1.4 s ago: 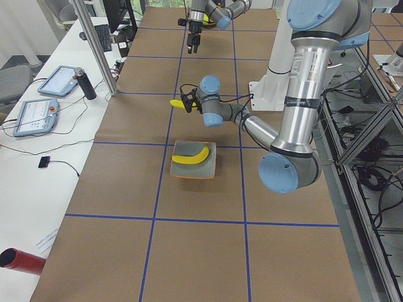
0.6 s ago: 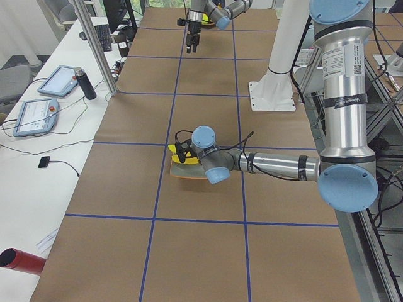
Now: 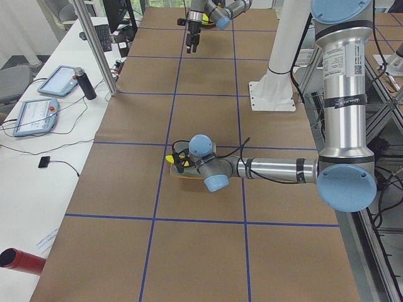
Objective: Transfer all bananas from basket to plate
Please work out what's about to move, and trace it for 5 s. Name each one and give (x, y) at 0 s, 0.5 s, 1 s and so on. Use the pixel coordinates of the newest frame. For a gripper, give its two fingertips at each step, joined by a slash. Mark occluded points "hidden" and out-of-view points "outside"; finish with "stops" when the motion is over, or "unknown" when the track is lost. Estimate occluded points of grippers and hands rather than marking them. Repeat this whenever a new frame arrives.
robot's left gripper: (197, 166)/(194, 160) (197, 168)/(192, 158) (196, 167)/(189, 151) (185, 154)/(179, 137) (174, 129)/(168, 112) (174, 113)/(168, 97) (180, 105)/(175, 89) (183, 104)/(178, 89) stops
robot's right gripper: (189, 54)/(195, 54) (189, 54)/(194, 54) (187, 52)/(193, 51) (186, 45)/(190, 43) (190, 35)/(192, 31) (193, 21)/(193, 17) (197, 14)/(196, 10) (202, 15)/(200, 10) (206, 16)/(203, 11) (209, 16)/(206, 11) (210, 16)/(207, 11)

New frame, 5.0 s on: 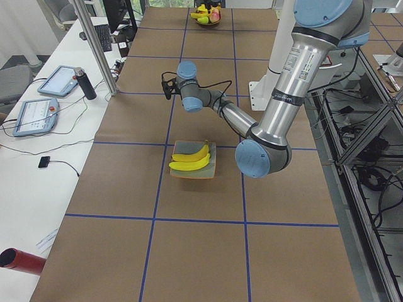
yellow banana: (201, 14) (201, 14) (201, 14) (201, 14) (201, 13) (200, 13) (194, 16) (183, 22) (173, 28) (178, 40) (190, 54)
robot's left gripper: (184, 105)/(179, 90) (184, 105)/(179, 90) (184, 106)/(179, 91) (184, 106)/(179, 92) (184, 106)/(179, 92) (184, 106)/(179, 92) (184, 106)/(179, 92) (184, 106)/(179, 92) (184, 106)/(179, 91) (183, 96)/(179, 81) (186, 84)/(183, 69)
robot's right gripper: (210, 16)/(207, 11) (211, 16)/(208, 12) (211, 17)/(209, 13) (211, 17)/(210, 14) (211, 17)/(210, 15) (210, 15)/(209, 13) (208, 10)/(206, 8) (192, 9)/(192, 8) (183, 24)/(183, 23) (191, 45)/(192, 44) (204, 57)/(204, 56)

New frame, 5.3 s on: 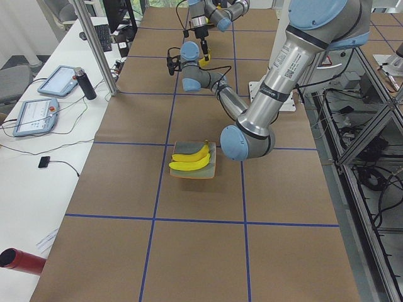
yellow banana: (196, 62) (200, 63) (203, 63) (205, 63) (206, 63) (206, 63) (207, 65) (207, 66) (204, 73) (199, 85) (194, 96)
robot's left gripper: (189, 80)/(186, 65) (194, 76)/(192, 61) (196, 74)/(194, 59) (200, 74)/(198, 59) (202, 74)/(200, 59) (205, 74)/(203, 61) (206, 72)/(205, 66) (206, 74)/(205, 68) (206, 74)/(205, 68) (200, 80)/(199, 75) (192, 102)/(191, 96)
robot's right gripper: (209, 62)/(209, 61) (213, 64)/(213, 64) (215, 62)/(215, 62) (217, 62)/(217, 62) (218, 63)/(218, 63) (218, 63)/(218, 63) (219, 64)/(219, 63) (220, 63)/(220, 63) (219, 60)/(219, 60) (208, 49)/(210, 49) (199, 39)/(202, 40)

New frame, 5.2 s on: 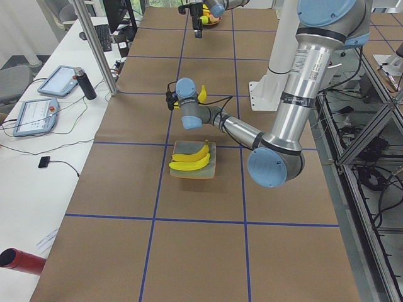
yellow banana: (192, 100) (190, 115) (187, 130) (185, 143) hidden hidden hidden hidden hidden hidden hidden
robot's left gripper: (191, 110)/(191, 104) (190, 132)/(189, 126) (184, 150)/(183, 143) (184, 152)/(182, 144) (184, 155)/(180, 138) (173, 154)/(169, 135) (159, 157)/(158, 138) stops
robot's right gripper: (198, 39)/(201, 39) (196, 41)/(199, 41) (195, 42)/(199, 42) (195, 42)/(199, 41) (194, 41)/(198, 41) (191, 35)/(195, 36) (193, 31)/(195, 29) (195, 23)/(195, 19) (196, 9)/(196, 2) (202, 3)/outside (198, 2)/outside

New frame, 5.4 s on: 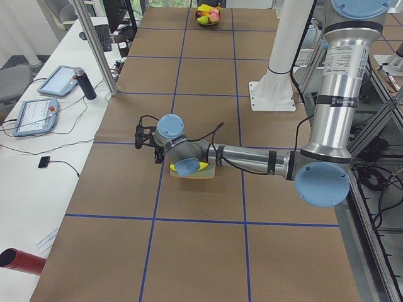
robot's right gripper: (200, 4)/outside (201, 5)/outside (201, 6)/(207, 0) (203, 7)/(209, 1) (203, 7)/(209, 1) (202, 8)/(208, 3) (203, 10)/(209, 4) stops

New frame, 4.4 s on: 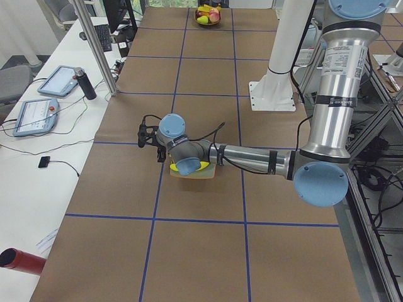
robot's right gripper: (204, 10)/(209, 4) (204, 11)/(209, 5) (205, 12)/(210, 6) (206, 12)/(210, 8) (207, 12)/(210, 9) (207, 11)/(209, 9) (205, 10)/(207, 7) (205, 9)/(207, 6) (206, 3)/(208, 0) outside outside

